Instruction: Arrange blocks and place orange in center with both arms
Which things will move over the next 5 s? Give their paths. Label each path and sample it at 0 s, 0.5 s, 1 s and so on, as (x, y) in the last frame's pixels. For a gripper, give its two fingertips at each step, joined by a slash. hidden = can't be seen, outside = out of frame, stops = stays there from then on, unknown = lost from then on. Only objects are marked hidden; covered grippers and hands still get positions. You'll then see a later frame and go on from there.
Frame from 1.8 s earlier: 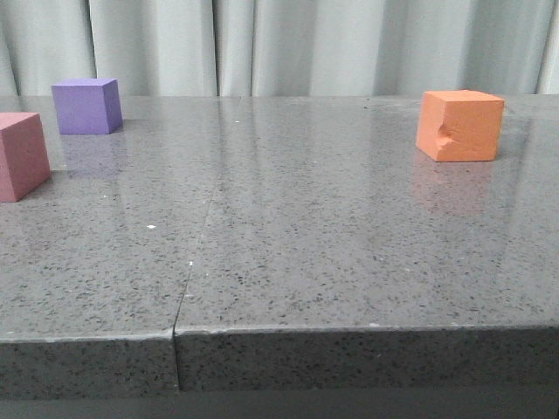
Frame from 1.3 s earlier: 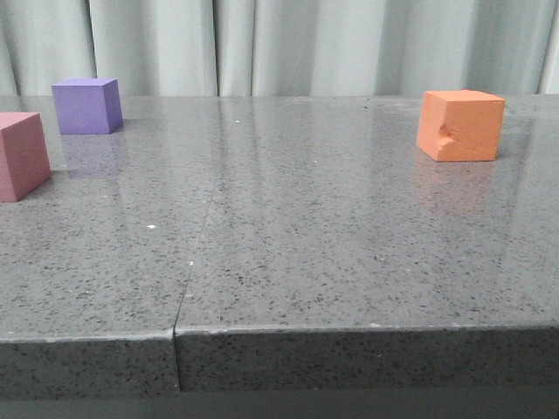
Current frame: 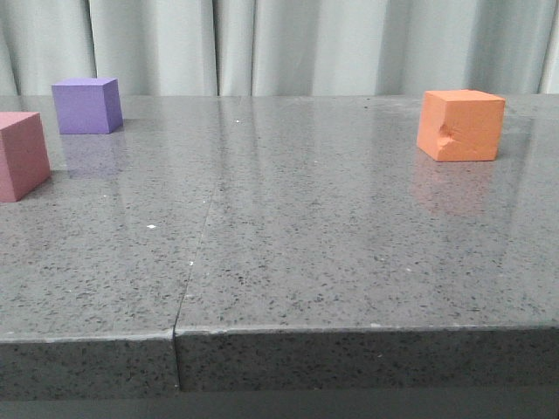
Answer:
orange block: (461, 125) (461, 125) (461, 125) (461, 125) (461, 125) (463, 124) (450, 102) (401, 83) (319, 95) (284, 118) (279, 122)
right gripper: outside (425, 0)/(501, 16) (434, 23)/(516, 36) (432, 68)/(515, 79) (422, 112)/(501, 118) (427, 129)/(498, 120) (415, 106)/(484, 99) (366, 85)/(433, 83) (283, 94)/(349, 103) (248, 117)/(313, 134) (241, 122)/(308, 147)

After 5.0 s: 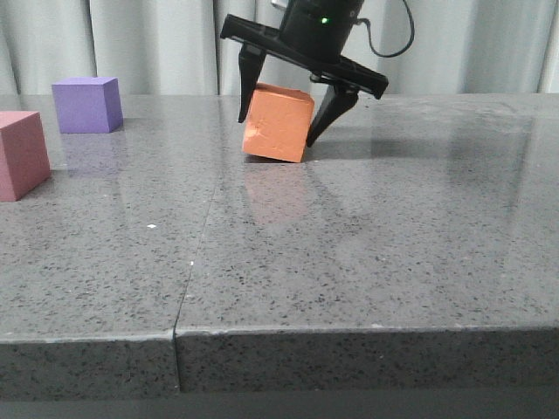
right gripper: (241, 122)/(308, 147) (235, 109)/(311, 137) (252, 72)/(319, 95) (302, 53)/(350, 68) (363, 51)/(392, 62) (425, 49)/(434, 57) outside outside outside outside outside

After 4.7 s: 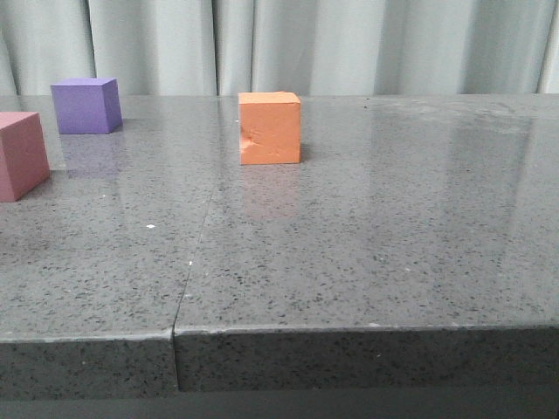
orange block: (270, 127) (270, 127) (270, 127) (270, 127) (270, 127) (270, 127) (263, 112) (256, 97) (217, 84) (128, 86) (39, 89)
left gripper: outside outside outside outside outside (279, 122)/(274, 112) (273, 113)/(265, 104) (266, 105)/(255, 96) (230, 94)/(208, 87) (149, 96)/(106, 90) (67, 99)/(4, 93)

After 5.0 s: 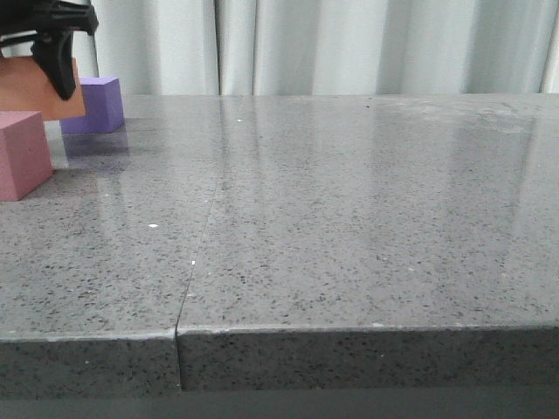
orange block: (39, 89) (44, 103) (49, 117) (51, 122) stops
left gripper: (67, 99)/(4, 93) (78, 114)/(6, 109) (88, 130)/(9, 126) outside outside outside outside outside outside outside outside

